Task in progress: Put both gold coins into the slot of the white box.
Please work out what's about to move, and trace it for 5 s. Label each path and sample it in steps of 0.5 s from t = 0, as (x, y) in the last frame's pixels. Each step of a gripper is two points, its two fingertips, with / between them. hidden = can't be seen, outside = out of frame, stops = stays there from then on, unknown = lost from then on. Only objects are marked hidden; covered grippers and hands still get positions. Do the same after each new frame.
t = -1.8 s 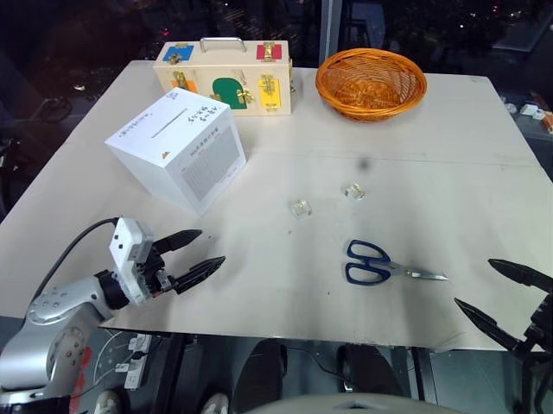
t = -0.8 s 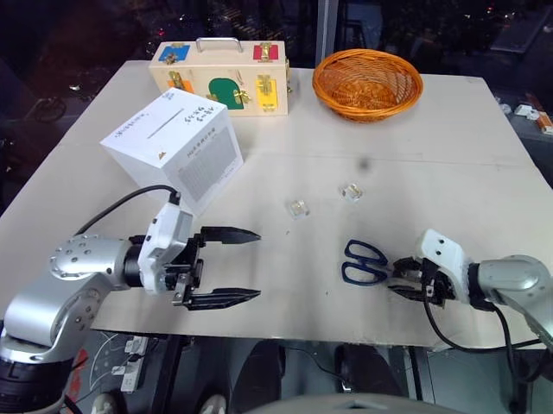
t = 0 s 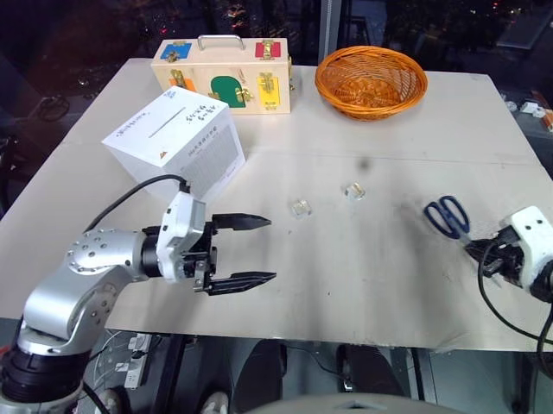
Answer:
gold coin: (353, 189) (353, 189) (353, 189) (353, 189) (353, 189) (353, 189) (352, 184) (336, 175) (318, 175) (311, 182) (310, 186)
left gripper: (271, 223)/(276, 274) (281, 204)/(290, 251) (270, 194)/(288, 231) (260, 198)/(282, 232) (251, 206)/(273, 241) (241, 215)/(264, 251) (243, 207)/(267, 242) (266, 189)/(282, 211) (286, 182)/(294, 193) (299, 182)/(302, 188) (304, 184)/(306, 187)
right gripper: (467, 242)/(465, 248) (477, 232)/(448, 247) (406, 200)/(377, 221) (368, 177)/(353, 190) (363, 179)/(352, 189) (357, 182)/(352, 188) (354, 180)/(350, 184) (339, 170)/(335, 174) (323, 169)/(319, 174) (315, 175)/(310, 181) (313, 178)/(308, 184)

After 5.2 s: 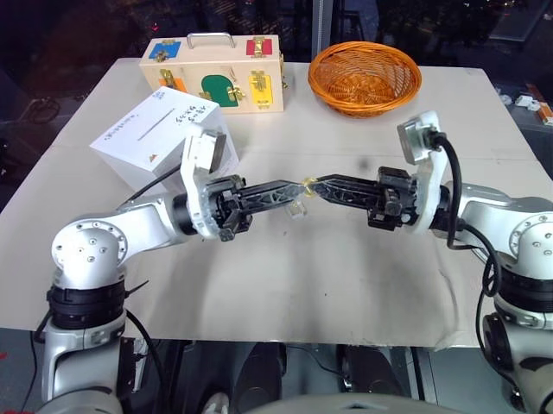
gold coin: (310, 187) (308, 189) (215, 119) (142, 78) (143, 116) (140, 116) (140, 120) (143, 122) hidden hidden hidden
left gripper: (304, 185)/(306, 188) (303, 187)/(305, 190) (209, 117)/(211, 120) (137, 74)/(137, 77) (139, 111)/(139, 114) (137, 116)/(137, 118) (137, 120)/(137, 123) (149, 117)/(151, 123) (188, 119)/(197, 137) (212, 203)/(226, 225) (209, 202)/(223, 228)
right gripper: (314, 179)/(308, 185) (312, 181)/(307, 188) (341, 158)/(332, 177) (357, 140)/(345, 169) (353, 146)/(340, 175) (350, 132)/(338, 164) (351, 115)/(338, 149) (345, 125)/(332, 159) (319, 175)/(306, 196) (294, 193)/(283, 207) (296, 197)/(291, 203)

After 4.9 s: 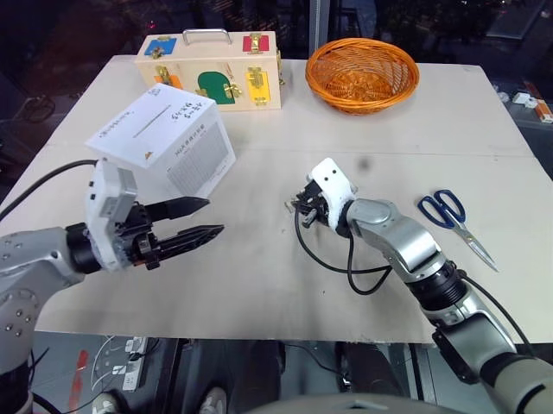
gold coin: (292, 205) (292, 205) (290, 178) (288, 159) (284, 157) (283, 160) (276, 165) (277, 165) (276, 170) (276, 173) (276, 175)
left gripper: (209, 201)/(224, 227) (208, 205)/(222, 232) (214, 191)/(228, 212) (249, 170)/(257, 182) (278, 153)/(281, 159) (278, 153)/(280, 158) (270, 159)/(278, 171) (271, 161)/(281, 172) (275, 158)/(280, 170) (275, 162)/(275, 169) (270, 167)/(272, 172)
right gripper: (296, 197)/(291, 203) (296, 198)/(292, 203) (294, 175)/(290, 180) (293, 157)/(289, 163) (291, 154)/(287, 160) (290, 157)/(286, 164) (284, 161)/(279, 169) (286, 162)/(281, 170) (285, 166)/(280, 174) stops

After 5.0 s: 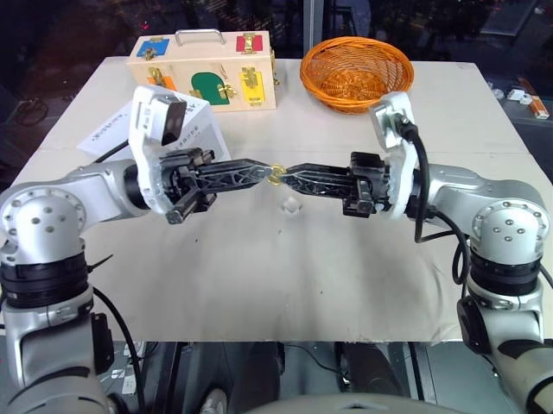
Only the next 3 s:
gold coin: (276, 175) (253, 154) (210, 141) (167, 128) (143, 122) hidden hidden
left gripper: (270, 167)/(272, 172) (248, 151)/(249, 154) (208, 140)/(208, 143) (168, 130)/(168, 133) (146, 124)/(146, 127) (160, 62)/(172, 72) (262, 171)/(276, 191)
right gripper: (284, 170)/(279, 178) (307, 148)/(295, 178) (324, 138)/(308, 178) (341, 128)/(322, 179) (351, 123)/(329, 179) (352, 128)/(330, 185) (381, 129)/(353, 181)

